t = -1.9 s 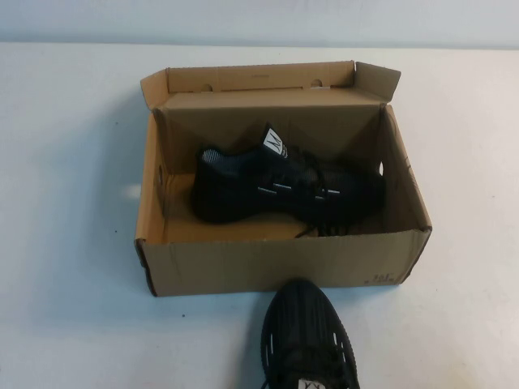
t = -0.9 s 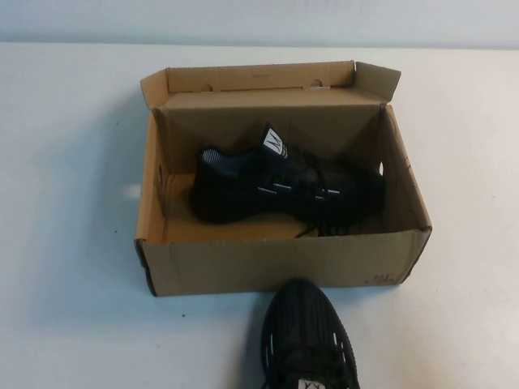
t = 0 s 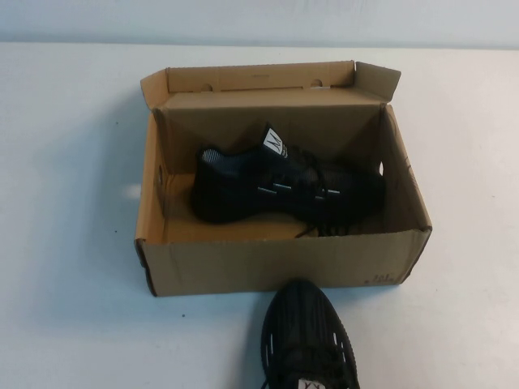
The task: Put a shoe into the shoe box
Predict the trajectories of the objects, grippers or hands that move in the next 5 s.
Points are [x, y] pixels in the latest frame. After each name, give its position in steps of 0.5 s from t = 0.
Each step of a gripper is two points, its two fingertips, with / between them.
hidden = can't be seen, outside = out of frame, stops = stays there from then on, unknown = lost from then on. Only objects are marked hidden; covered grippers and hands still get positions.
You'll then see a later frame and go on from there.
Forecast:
robot's right gripper: outside outside outside outside [433, 338]/[433, 337] outside outside outside/[413, 368] [345, 380]/[368, 355] [348, 358]/[348, 357] [327, 342]/[327, 342]

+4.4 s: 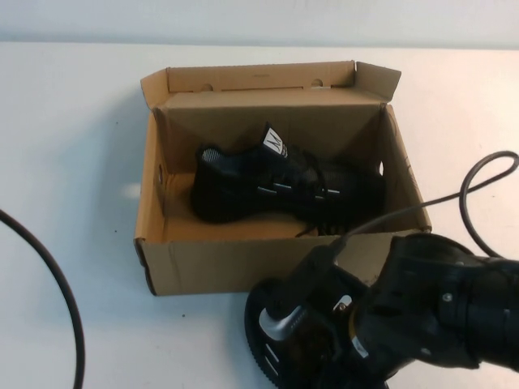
black sneaker: [312, 357] [308, 357] [304, 357] [284, 364] [264, 371] [266, 375] [257, 366] stops
robot's left gripper: outside outside outside outside outside outside outside outside/[4, 278] outside outside [45, 321]/[46, 321]
robot's right gripper: [348, 367]/[349, 365] [331, 334]/[331, 333] [321, 332]/[321, 331] [304, 310]/[304, 309] [277, 332]/[277, 332] [266, 339]/[266, 339] [272, 349]/[264, 325] [273, 311]/[277, 256] [260, 343]/[295, 315] outside outside

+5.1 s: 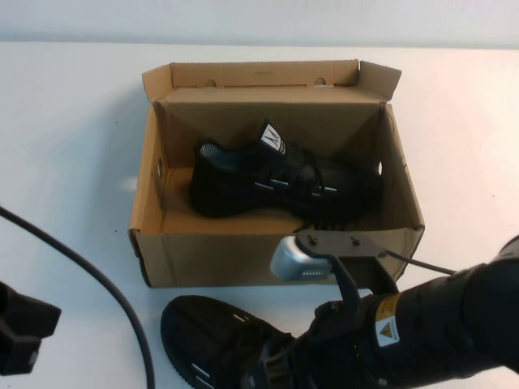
black sneaker: [253, 365] [253, 365] [280, 366] [268, 332] [269, 299] [312, 269] [351, 263] [367, 255] [356, 240] [353, 242] [358, 248]
robot's left gripper: [55, 321]/[55, 321] [61, 319]/[61, 319] [68, 320]/[68, 320] [92, 294]/[110, 305] [88, 234]/[136, 242] [109, 225]/[154, 223] [176, 224]/[200, 219] [201, 215]/[223, 205] [212, 224]/[244, 202] [213, 223]/[244, 203] [216, 211]/[231, 201]
robot's right gripper: outside [276, 382]/[282, 380] [301, 378]/[303, 377] [284, 333]/[285, 331] [280, 270]/[282, 268] [336, 236]/[337, 234] [385, 222]/[386, 220] [409, 207]/[411, 205] [392, 191]/[394, 188] [370, 186]/[371, 183] [364, 190]/[366, 187]

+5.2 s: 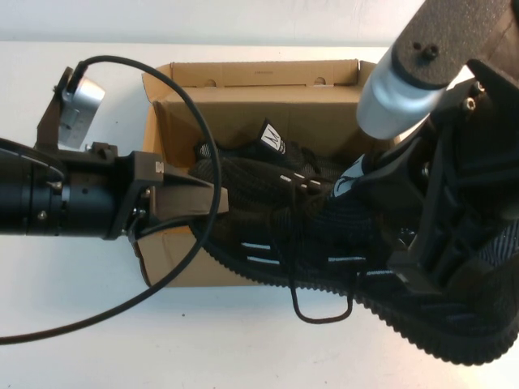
black sneaker: [361, 250] [365, 246] [350, 221] [334, 182] [326, 161] [324, 158] [324, 155] [324, 151] [324, 149] [323, 165] [322, 159]
robot's left gripper: [221, 207]/[227, 204] [226, 194]/[231, 191] [221, 175]/[227, 172] [204, 143]/[210, 140] [198, 123]/[204, 119] [200, 120]/[206, 117] [199, 112]/[205, 109] [199, 110]/[205, 107] [202, 110]/[207, 107] [205, 115]/[222, 104] [198, 114]/[224, 99]
robot's right gripper: [365, 190]/[366, 187] [375, 207]/[382, 198] [363, 200]/[411, 159] [402, 124]/[459, 110] [376, 119]/[405, 147] [347, 103]/[369, 139] [327, 98]/[346, 136] [314, 117]/[333, 150] [323, 133]/[324, 134] [327, 136]/[328, 136] [333, 143]/[333, 144]

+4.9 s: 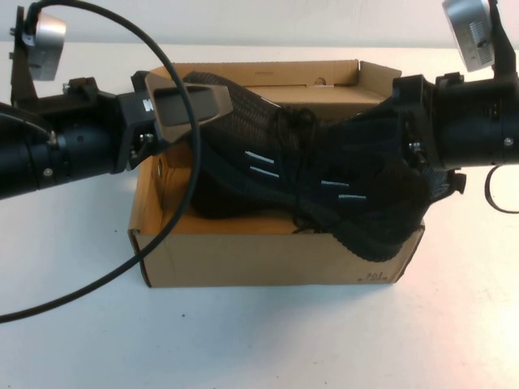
black sneaker: [319, 165] [333, 139] [347, 113] [303, 144] [284, 152] [280, 159] [276, 175] [269, 190] [260, 197] [264, 194] [265, 203]
open cardboard shoe box: [275, 176] [275, 176] [275, 176] [275, 178] [276, 178] [276, 178] [276, 178] [271, 178] [264, 177] stops
robot's left gripper: [200, 115]/[226, 100] [158, 98]/[184, 79] [92, 97]/[97, 92] [92, 127]/[92, 127] [91, 143]/[91, 143] stops
robot's right gripper: [330, 142]/[330, 142] [375, 95]/[376, 95] [338, 75]/[339, 75] [278, 132]/[279, 132] [276, 118]/[276, 118] [267, 118]/[268, 118] [271, 138]/[272, 138] [257, 170]/[257, 170] [259, 186]/[259, 187] [256, 175]/[256, 175] [259, 190]/[260, 190]

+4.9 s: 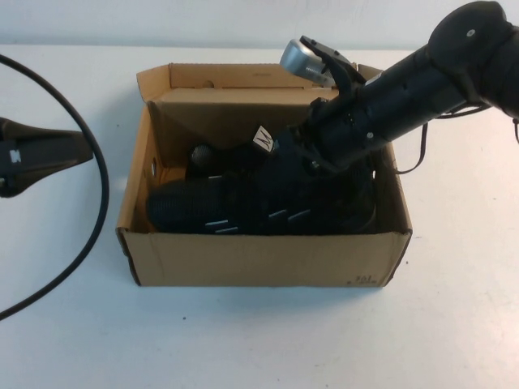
black sneaker: [266, 201] [263, 213] [261, 222] stops
robot's left gripper: [88, 143]/[88, 143] [88, 143]/[88, 143] [89, 144]/[89, 144] [94, 151]/[94, 151] [135, 230]/[135, 231] [80, 242]/[80, 242] outside outside outside outside outside
robot's right gripper: [260, 184]/[260, 184] [260, 194]/[261, 194] [252, 177]/[274, 178] [272, 122]/[292, 120] [339, 72]/[339, 71] [482, 21]/[482, 21] outside outside outside outside outside

